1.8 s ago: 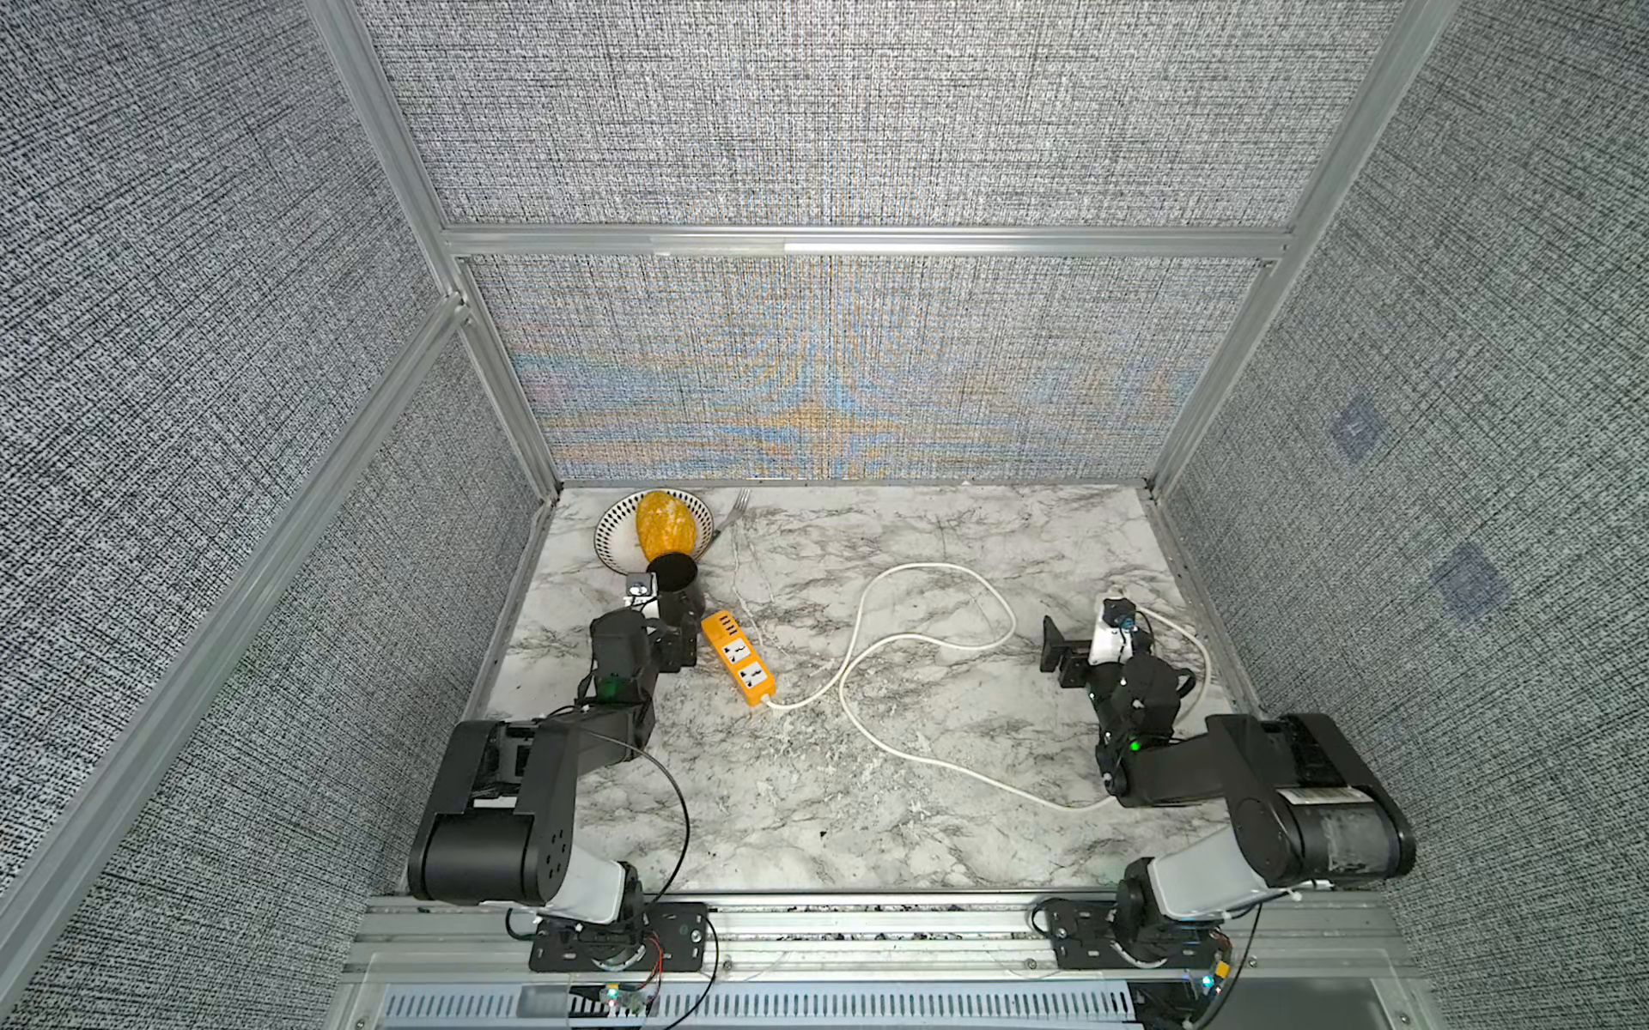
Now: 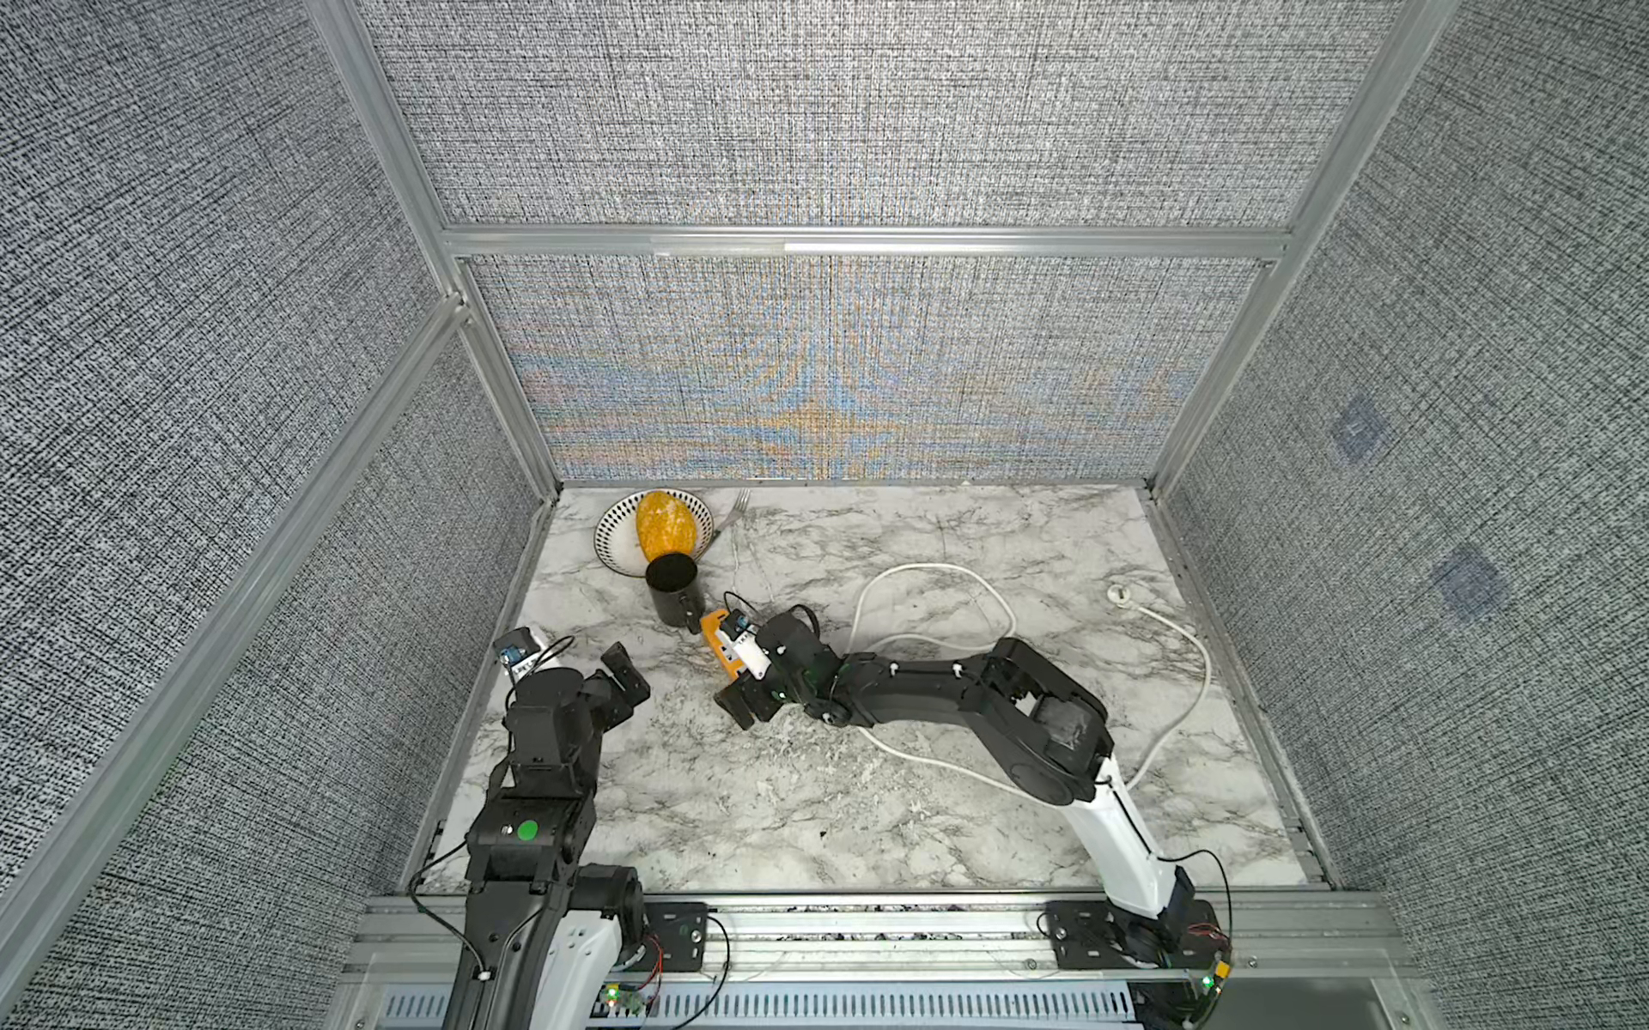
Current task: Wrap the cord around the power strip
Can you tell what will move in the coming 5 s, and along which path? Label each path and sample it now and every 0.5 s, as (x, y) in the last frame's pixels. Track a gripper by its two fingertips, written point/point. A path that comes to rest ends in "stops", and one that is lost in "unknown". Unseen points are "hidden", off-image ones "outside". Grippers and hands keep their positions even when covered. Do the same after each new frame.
orange power strip: (739, 657) (736, 650) (761, 634) (801, 620) (801, 632) (801, 644) (798, 613) (795, 582) (794, 563) stops
white power cord: (966, 695) (969, 694) (980, 698) (992, 706) (992, 706) (992, 706) (995, 700) (998, 694) stops
robot's left gripper: (553, 688)/(622, 649) (551, 686)/(621, 647) (602, 585)/(681, 609) (752, 615)/(775, 698) (766, 609)/(781, 692) (779, 625)/(785, 669) (773, 621)/(781, 663) (761, 587)/(781, 628) (757, 569)/(782, 609) stops
robot's right gripper: (717, 697)/(756, 658) (729, 676)/(754, 656) (759, 630)/(777, 605) (837, 646)/(837, 606) (831, 659)/(823, 618) (828, 659)/(820, 617) (857, 614)/(868, 529) (917, 604)/(951, 544) (877, 583)/(908, 538) (834, 545)/(863, 505) (838, 527)/(851, 509)

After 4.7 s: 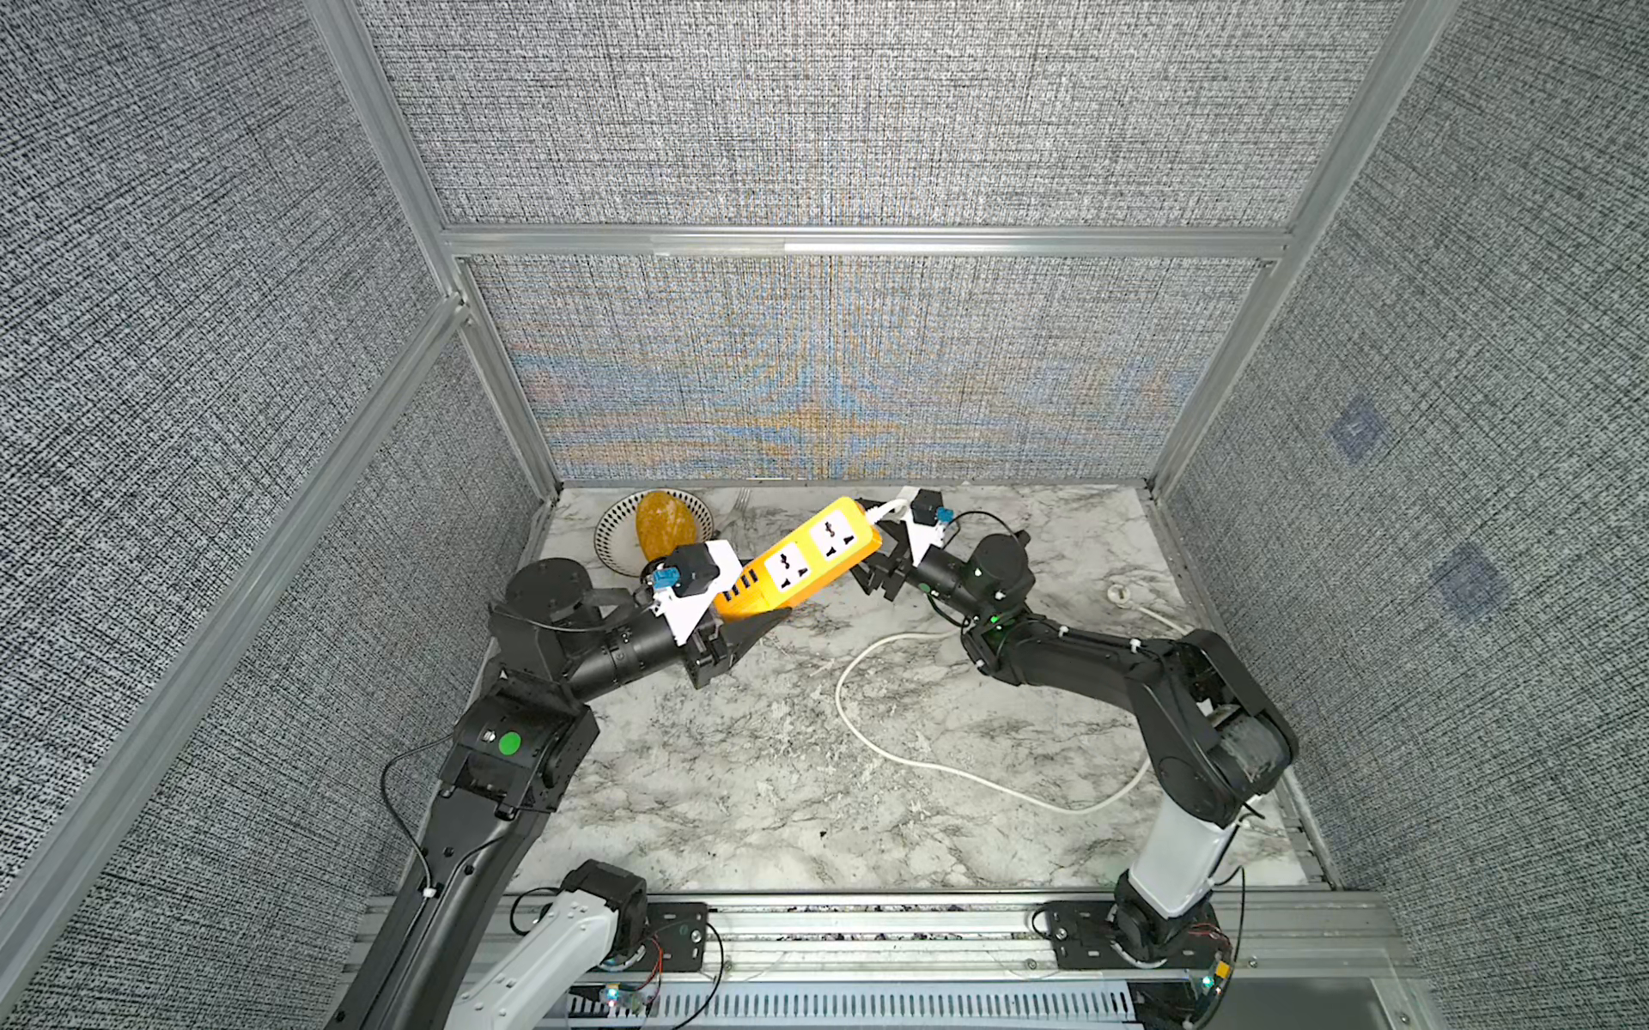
orange power strip: (796, 559) (796, 548) (766, 478) (789, 504) (824, 554) (848, 662) (856, 595) (827, 469) (838, 471) (842, 475) (825, 453)
white power cord: (1000, 688) (1000, 685) (974, 659) (979, 690) (992, 734) (979, 729) (1005, 721) (953, 685) (921, 687) stops
robot's left gripper: (765, 566)/(788, 608) (764, 558)/(787, 600) (738, 508)/(771, 542) (736, 472)/(771, 495) (787, 542)/(797, 584) (819, 628)/(810, 673) (818, 567)/(832, 619) (781, 464)/(816, 510) (781, 455)/(813, 511) (796, 466)/(823, 519) (797, 465)/(825, 518)
robot's right gripper: (833, 539)/(858, 504) (842, 524)/(850, 513) (843, 546)/(845, 543) (806, 609)/(807, 605) (846, 604)/(846, 598) (896, 559)/(897, 554) (895, 579)/(897, 575) (891, 608)/(896, 586) (825, 641)/(837, 581) (756, 619)/(784, 574) (739, 571)/(744, 567)

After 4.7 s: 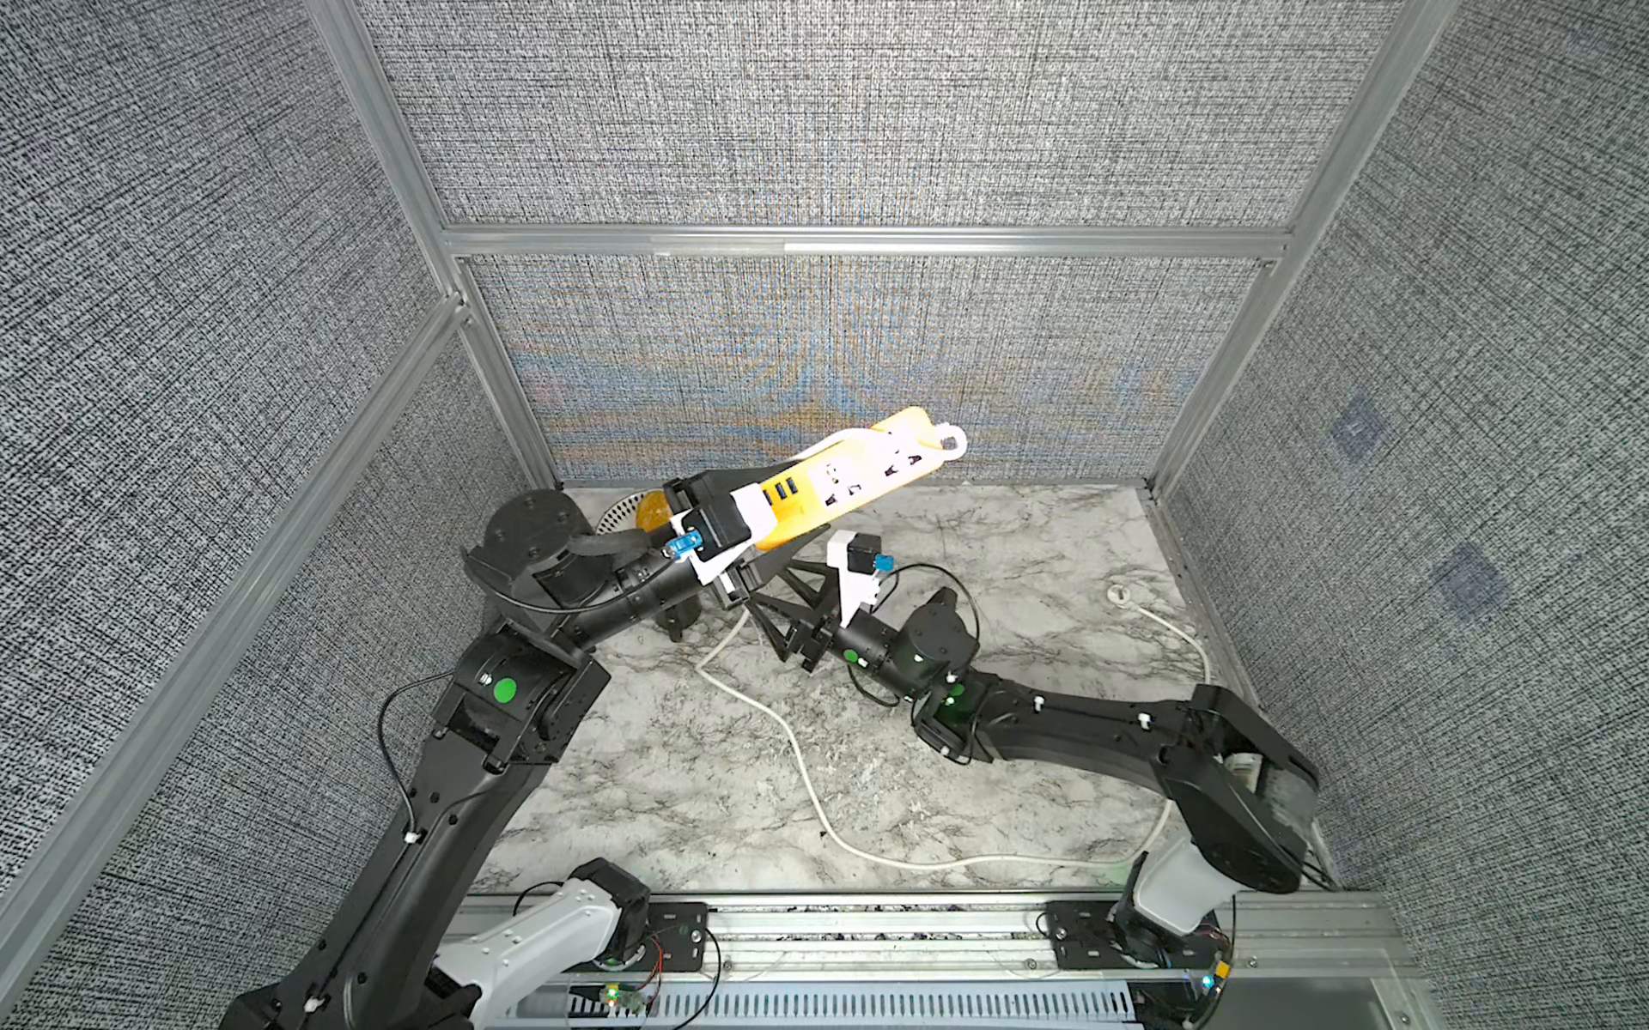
orange power strip: (842, 476) (813, 438) (797, 408) (805, 440) (828, 538) (857, 588) (874, 561) (884, 530) (882, 512) (883, 503) (880, 494)
white power cord: (922, 688) (933, 674) (952, 662) (987, 669) (1007, 676) (1015, 680) (1014, 689) (1021, 675) (1013, 675) (994, 678) (991, 675)
robot's left gripper: (796, 466)/(824, 520) (775, 436)/(809, 482) (746, 414)/(782, 454) (748, 433)/(780, 473) (781, 545)/(787, 592) (829, 579)/(833, 630) (838, 533)/(852, 590) (844, 511)/(863, 565) (841, 496)/(863, 550) stops
robot's right gripper: (746, 594)/(774, 565) (761, 589)/(764, 587) (891, 570)/(894, 567) (956, 545)/(960, 542) (955, 449)/(958, 444) (896, 470)/(897, 466) (893, 547)/(894, 543) (952, 575)/(979, 507) (934, 565)/(971, 525) (926, 605)/(958, 545) (839, 590)/(857, 551)

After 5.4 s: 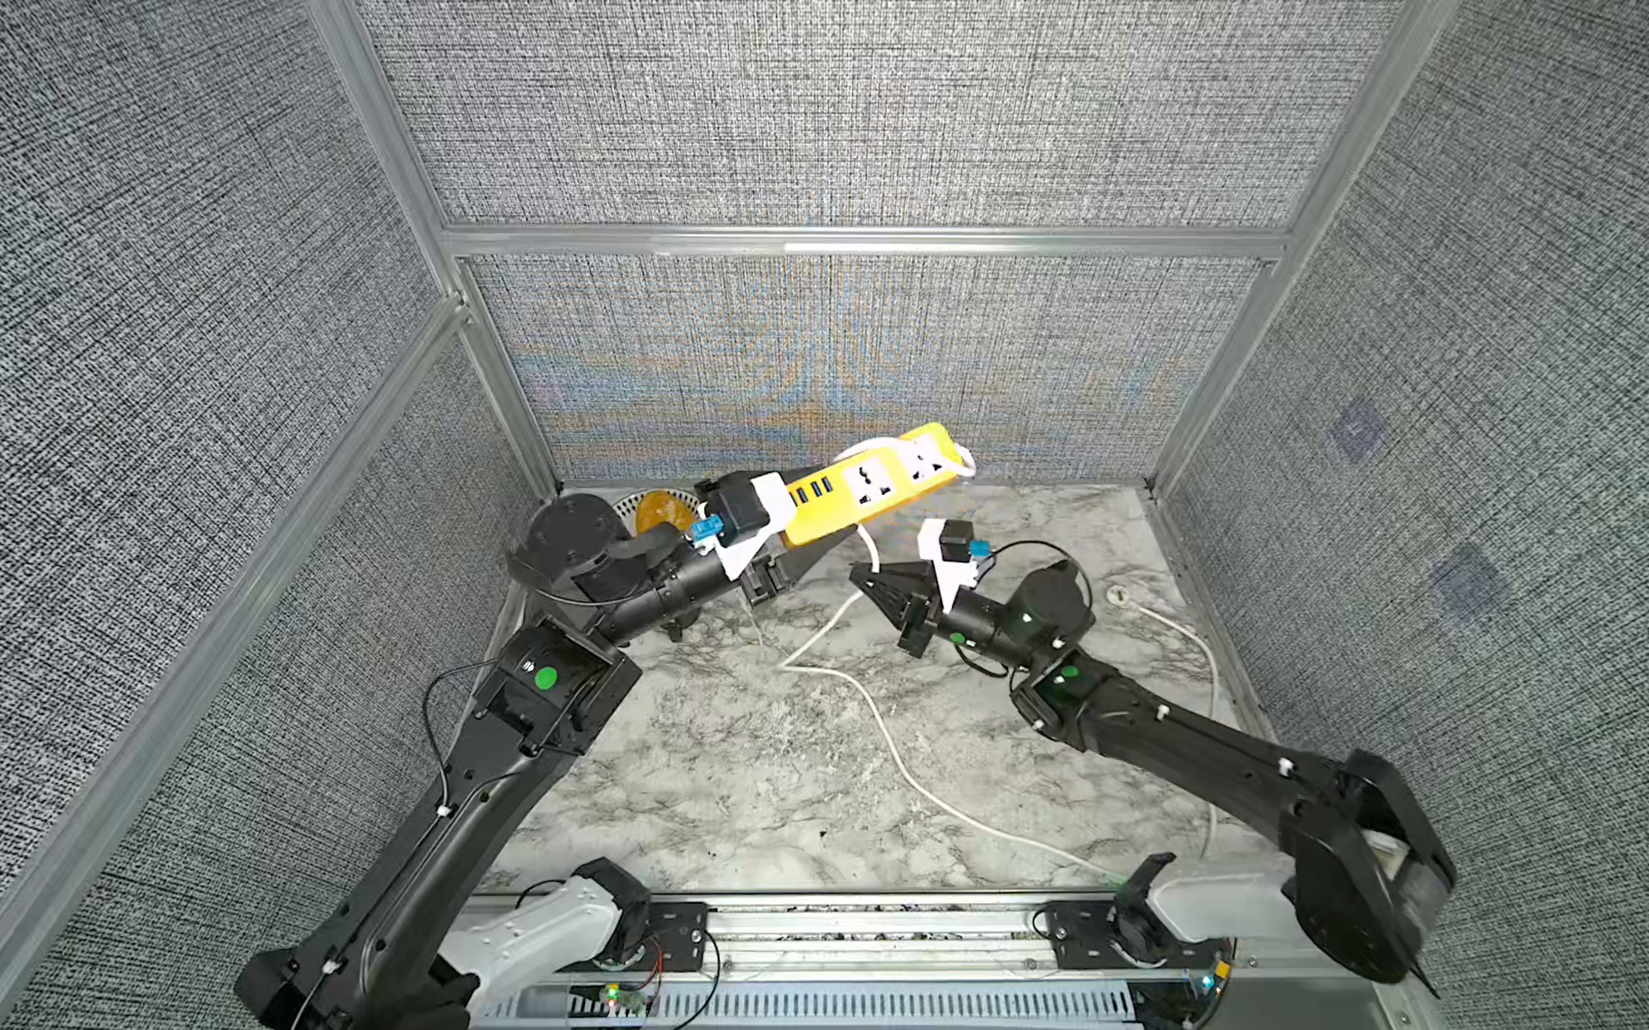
orange power strip: (873, 484) (833, 500) (824, 566) (857, 629) (879, 627) (891, 616) (912, 597) (922, 547) (910, 458) (881, 443) (860, 427)
white power cord: (989, 672) (997, 674) (1011, 690) (1022, 702) (1026, 699) (1035, 695) (1045, 681) (1042, 653) (1026, 613) (1014, 603) (1005, 595)
robot's left gripper: (824, 470)/(851, 521) (788, 450)/(816, 496) (789, 553)/(797, 604) (828, 614)/(830, 671) (845, 591)/(847, 652) (852, 581)/(851, 648) (885, 575)/(879, 643) (880, 512)/(891, 580) (857, 445)/(888, 497) (822, 434)/(861, 483) (806, 423)/(849, 470)
robot's right gripper: (852, 572)/(853, 569) (930, 547)/(933, 543) (936, 521)/(938, 516) (910, 530)/(910, 524) (895, 558)/(895, 553) (928, 552)/(933, 515) (897, 544)/(897, 528) (873, 565)/(873, 561) (840, 594)/(840, 586) (853, 610)/(853, 597) (857, 618)/(857, 611)

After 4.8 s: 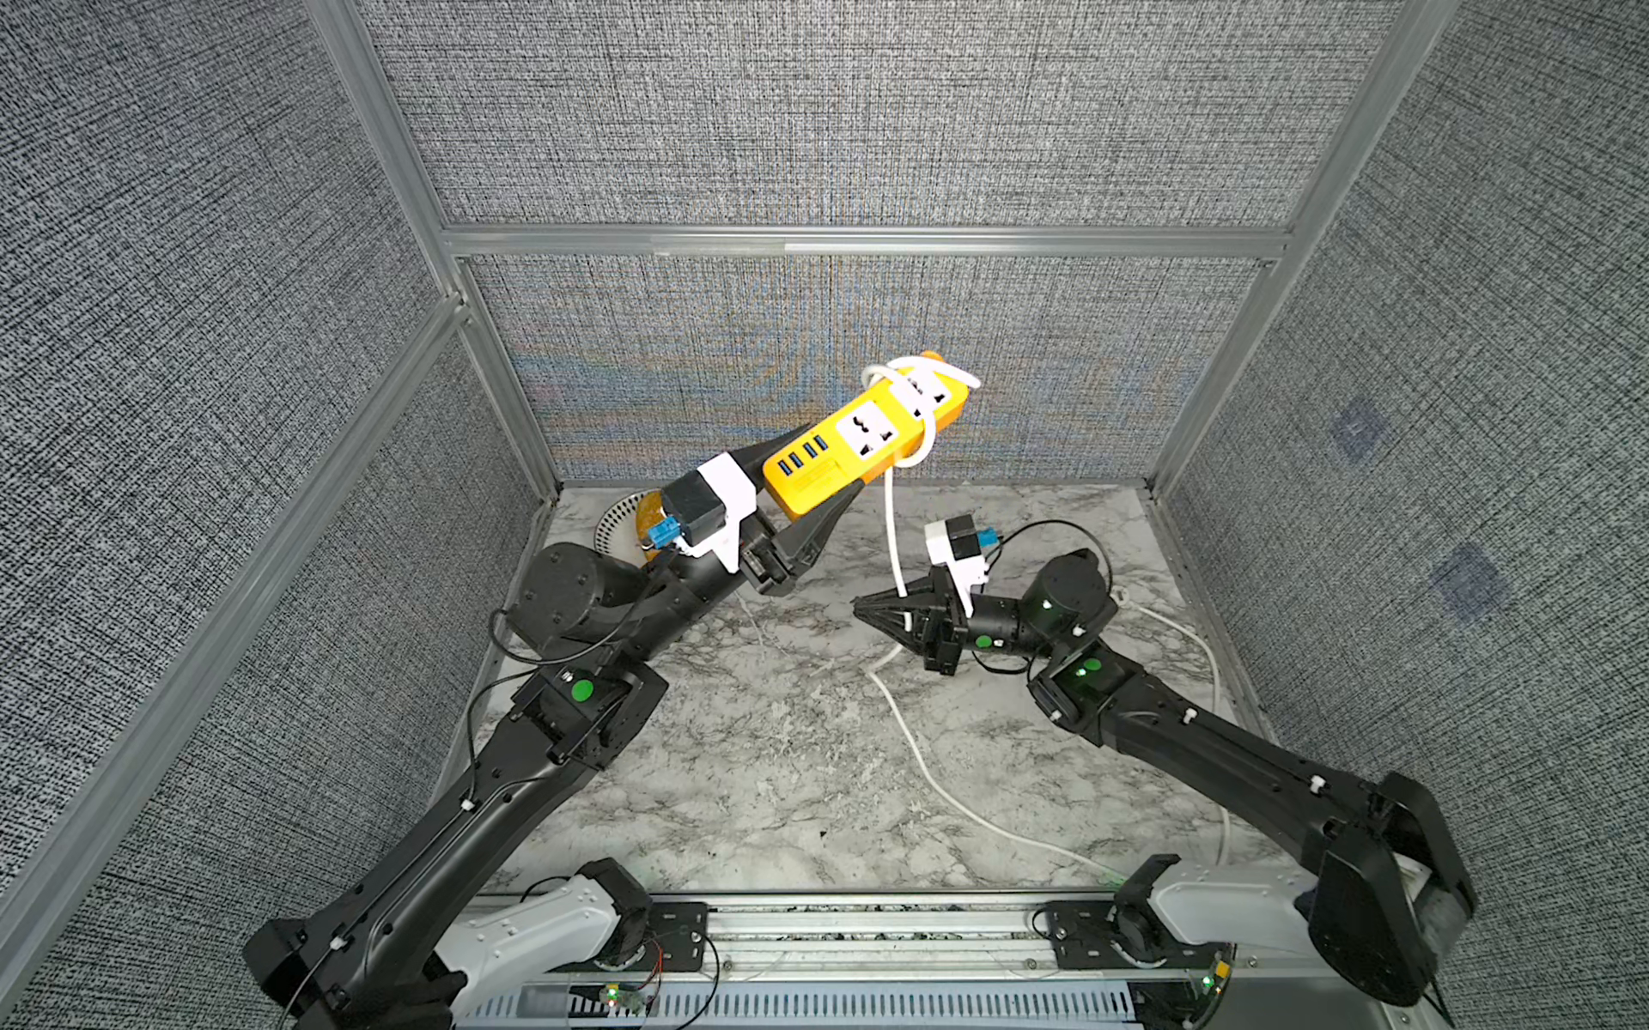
orange power strip: (866, 435) (853, 417) (846, 463) (857, 526) (872, 639) (901, 647) (910, 614) (921, 610) (917, 551) (871, 452) (842, 426)
white power cord: (1007, 597) (1002, 592) (1010, 619) (1024, 647) (1026, 687) (1036, 685) (1043, 669) (1054, 665) (1043, 630) (1010, 573) (988, 562)
robot's left gripper: (815, 427)/(856, 476) (803, 414)/(847, 459) (814, 456)/(845, 497) (841, 505)/(857, 552) (862, 618)/(862, 670) (877, 613)/(876, 674) (879, 580)/(874, 652) (885, 565)/(880, 640) (873, 511)/(884, 588) (822, 433)/(861, 489) (802, 411)/(846, 454)
robot's right gripper: (855, 610)/(855, 606) (856, 616)/(857, 613) (911, 586)/(912, 582) (918, 540)/(919, 536) (921, 553)/(922, 549) (921, 544)/(922, 540) (912, 544)/(914, 527) (923, 567)/(923, 563) (886, 585)/(886, 573) (886, 594)/(887, 584) (872, 598)/(873, 595)

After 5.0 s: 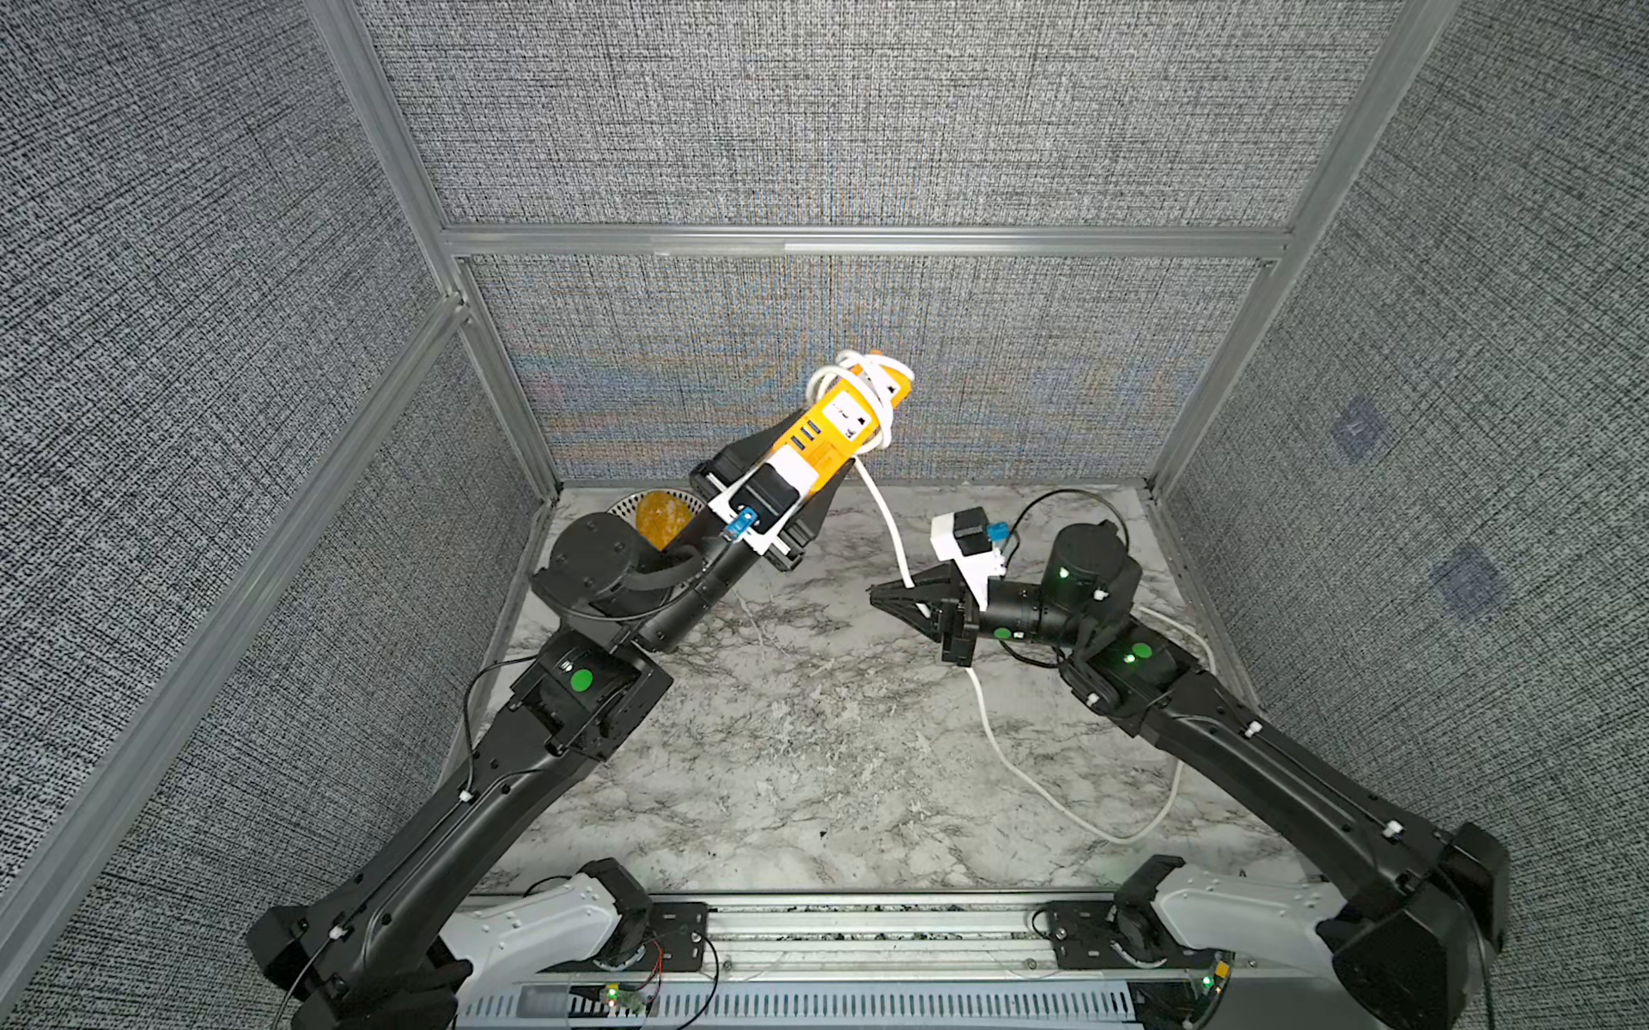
orange power strip: (840, 425) (828, 479) (831, 539) (844, 613) (893, 606) (911, 622) (916, 574) (913, 484) (899, 436) (888, 418) (886, 409)
white power cord: (987, 561) (976, 589) (975, 614) (979, 644) (1005, 634) (1015, 641) (1011, 606) (998, 547) (976, 519) (962, 508) (956, 502)
robot's left gripper: (803, 413)/(846, 456) (801, 480)/(827, 522) (820, 536)/(834, 583) (839, 595)/(843, 648) (874, 575)/(878, 636) (877, 574)/(868, 653) (869, 533)/(871, 616) (863, 440)/(893, 503) (854, 408)/(893, 455) (849, 401)/(887, 446) (850, 393)/(886, 436)
robot's right gripper: (871, 598)/(871, 595) (884, 583)/(885, 579) (878, 558)/(879, 553) (877, 544)/(878, 540) (886, 511)/(887, 507) (907, 522)/(911, 500) (897, 549)/(898, 538) (895, 578)/(896, 567) (906, 602)/(908, 589) (904, 620)/(905, 611) (904, 628)/(904, 624)

